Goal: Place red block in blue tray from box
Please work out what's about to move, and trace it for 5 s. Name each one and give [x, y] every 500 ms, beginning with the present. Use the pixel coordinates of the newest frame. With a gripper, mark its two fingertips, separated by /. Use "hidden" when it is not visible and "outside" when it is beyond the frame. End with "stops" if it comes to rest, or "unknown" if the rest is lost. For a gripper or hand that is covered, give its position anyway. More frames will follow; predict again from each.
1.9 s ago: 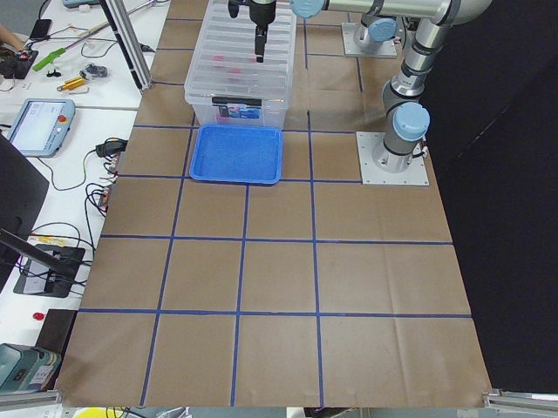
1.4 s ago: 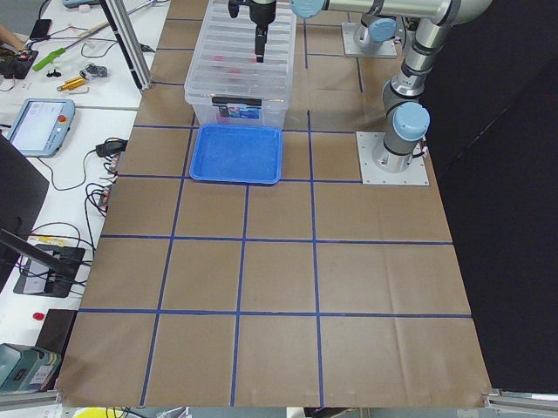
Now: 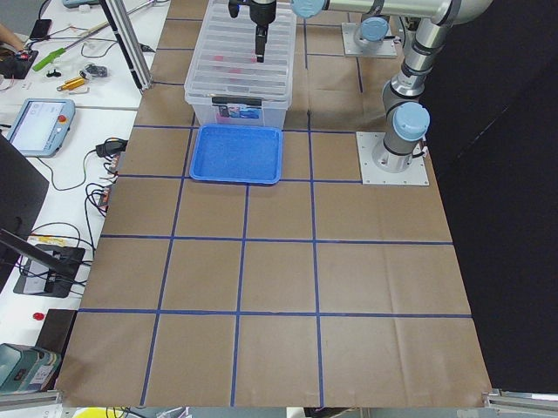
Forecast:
clear plastic box lid: [244, 43] [246, 33] [247, 23] [248, 13] [249, 11] stops
robot's left gripper: [260, 62]/[263, 45] [260, 62]/[263, 45] [260, 62]/[263, 45] [258, 63]/[265, 46] [249, 67]/[270, 57] [241, 71]/[265, 69] [239, 81]/[261, 81] [241, 100]/[262, 100] [243, 106]/[262, 105] [248, 106]/[256, 106] [248, 89]/[257, 88]
robot's right gripper: [266, 10]/outside [267, 3]/outside outside outside outside outside outside outside outside stops

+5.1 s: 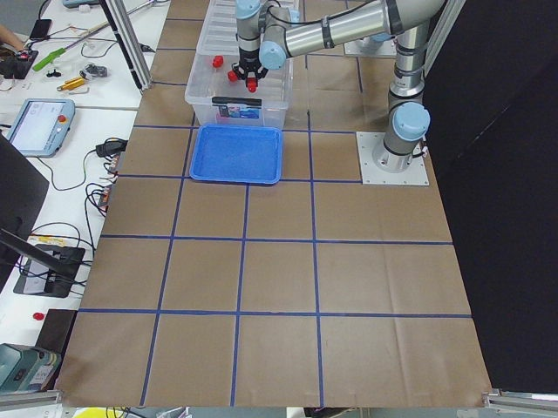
clear plastic box lid: [250, 9] [250, 9] [250, 9] [250, 9] [250, 11] [249, 14] [248, 18] [247, 27] [245, 34] [245, 40] [244, 43]
red block: [251, 84] [250, 96] [247, 115] [241, 148] [240, 152] [240, 156] stops
robot's left gripper: [249, 85]/[257, 85] [246, 92]/[255, 91] [241, 126]/[250, 125] [238, 148]/[246, 147] [236, 155]/[245, 155] [230, 153]/[247, 153] [232, 127]/[255, 123] [246, 86]/[271, 81] [256, 73]/[281, 65] [260, 71]/[279, 58] [264, 67]/[273, 50]
robot's right gripper: outside outside outside outside outside outside outside outside outside [274, 3]/outside outside

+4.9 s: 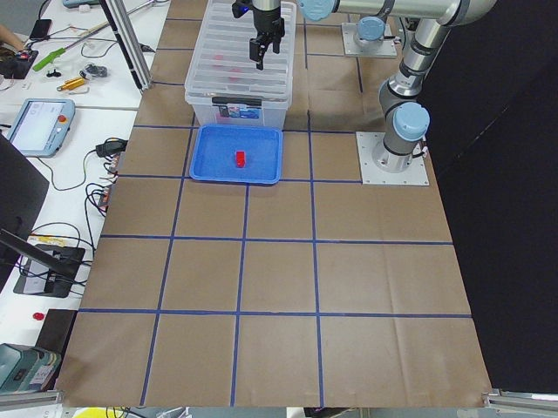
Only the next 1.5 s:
robot's left gripper: [262, 68]/[274, 52] [269, 63]/[270, 46] stops

